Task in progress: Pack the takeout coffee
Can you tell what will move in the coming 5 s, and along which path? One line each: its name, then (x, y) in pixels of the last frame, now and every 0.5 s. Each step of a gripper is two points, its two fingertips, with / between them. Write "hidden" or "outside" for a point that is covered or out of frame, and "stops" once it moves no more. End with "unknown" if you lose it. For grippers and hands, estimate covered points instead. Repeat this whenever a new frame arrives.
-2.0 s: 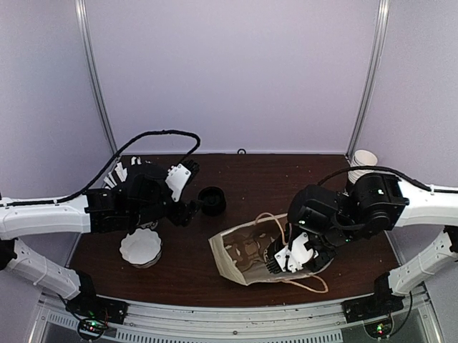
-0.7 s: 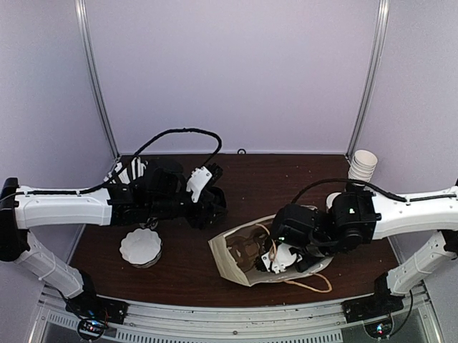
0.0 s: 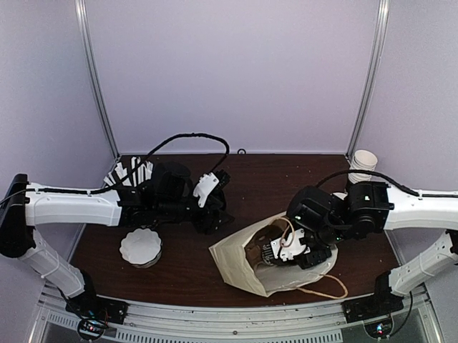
paper bag with handles: (269, 254) (269, 253) (268, 250) (268, 248) (273, 251) (283, 259) (285, 265) (285, 264) (281, 255) (275, 245) (268, 236)
black coffee cup: (275, 250) (273, 249) (270, 247) (268, 245) (273, 249) (284, 256) (287, 257) (287, 256) (282, 251) (278, 248) hidden
brown cardboard cup carrier: (258, 249) (257, 249) (255, 249) (254, 248) (259, 251) (268, 257) (271, 260) (270, 259) (267, 254) (265, 249) hidden
robot's left gripper: (222, 206)/(233, 219) (223, 208)/(235, 222) (227, 207)/(238, 221) (230, 209)/(240, 223) (228, 206)/(238, 221) (227, 204)/(238, 219) (226, 206)/(237, 220) (227, 208)/(237, 223) (229, 208)/(239, 223) (220, 209)/(230, 223) (202, 207)/(214, 221)
robot's right gripper: (296, 260)/(289, 234) (293, 260)/(286, 234) (290, 254)/(283, 228) (289, 255)/(283, 229) (296, 257)/(287, 232) (306, 262)/(295, 238) (312, 266)/(301, 242) (308, 259)/(298, 235) (307, 257)/(297, 234) (301, 254)/(290, 231) (293, 249)/(283, 227)

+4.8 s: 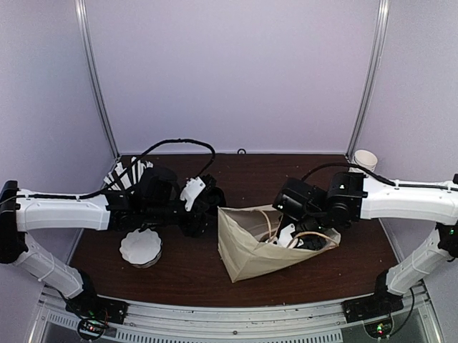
paper bag with handles: (270, 240) (264, 231) (264, 227) stops
robot's left gripper: (208, 208)/(219, 222) (198, 206)/(210, 219) (195, 203)/(207, 217) (195, 195)/(207, 209) (193, 189)/(206, 203) (190, 187)/(204, 201) (194, 182)/(207, 197) (218, 153)/(231, 171) (247, 152)/(257, 167) (260, 149)/(267, 161) (245, 149)/(252, 167)
robot's right gripper: (297, 253)/(285, 230) (290, 247)/(280, 227) (286, 244)/(279, 225) (285, 247)/(280, 226) (283, 245)/(279, 224) (277, 247)/(273, 219) (275, 238)/(272, 209) (281, 227)/(276, 194) (298, 211)/(291, 174) (327, 205)/(320, 166) (319, 227)/(307, 197)

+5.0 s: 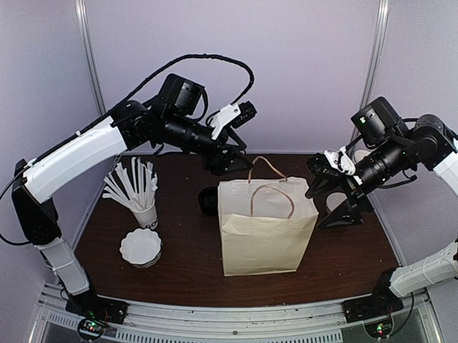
paper bag with handles: (266, 227) (266, 227) (267, 219) (268, 215) (267, 206) (258, 205) (248, 203) stops
robot's left gripper: (245, 149)/(252, 167) (265, 155)/(267, 165) (272, 152)/(272, 152) (272, 143)/(272, 143) (274, 138)/(274, 138) (264, 137)/(264, 137) (255, 135)/(257, 140) (246, 126)/(255, 144) (152, 133)/(167, 146) (122, 184)/(137, 189) (129, 197)/(139, 199)
robot's right gripper: (319, 227)/(307, 197) (289, 212)/(283, 192) (282, 186)/(282, 186) (287, 169)/(287, 169) (288, 163)/(288, 163) (270, 172)/(270, 172) (265, 175)/(265, 167) (279, 171)/(281, 150) (318, 172)/(323, 153) (318, 171)/(324, 156) (318, 172)/(324, 157)

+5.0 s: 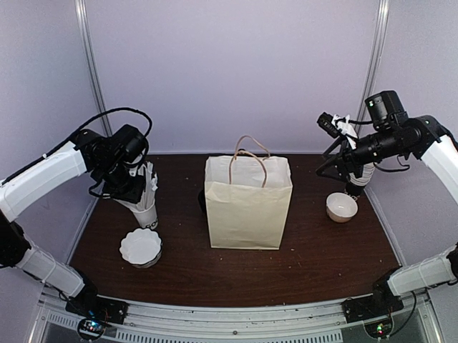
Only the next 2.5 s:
white wrapped straw: (140, 191) (138, 190) (135, 176) (145, 147) (208, 142) (238, 174)
robot's left gripper: (129, 197)/(139, 199) (136, 198)/(137, 198) (112, 157)/(112, 157) (115, 134)/(115, 134) (178, 129)/(178, 129) (212, 157)/(222, 159)
robot's right gripper: (318, 172)/(324, 157) (321, 171)/(327, 155) (320, 172)/(326, 156) (320, 170)/(326, 155) (326, 172)/(333, 156) (326, 173)/(334, 156)

